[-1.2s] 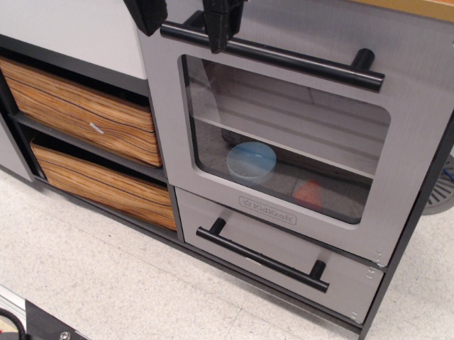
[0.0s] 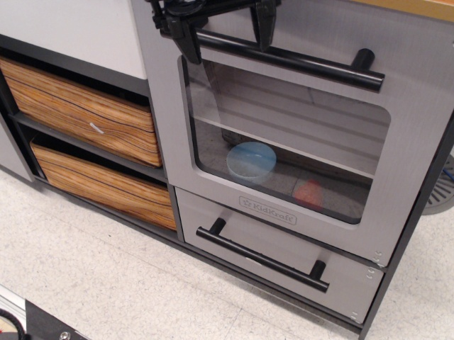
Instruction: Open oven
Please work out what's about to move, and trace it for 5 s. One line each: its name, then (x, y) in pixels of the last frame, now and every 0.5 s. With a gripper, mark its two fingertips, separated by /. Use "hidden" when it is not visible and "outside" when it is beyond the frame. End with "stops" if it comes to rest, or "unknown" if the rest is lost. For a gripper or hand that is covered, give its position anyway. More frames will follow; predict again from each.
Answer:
grey oven door with black handle: (287, 119) (287, 119) (287, 119) (279, 123) (274, 126) (273, 126) (274, 126) (273, 127) (272, 127) (270, 129) (252, 144)
black robot gripper: (196, 63)/(264, 50) (203, 78)/(258, 48) (194, 76)/(238, 33) (186, 100)/(235, 56) (164, 99)/(224, 64) (121, 75)/(195, 63) (74, 96)/(143, 93) (28, 84)/(89, 74) (12, 58)/(70, 44) (48, 48)/(106, 30) (30, 80)/(101, 71)

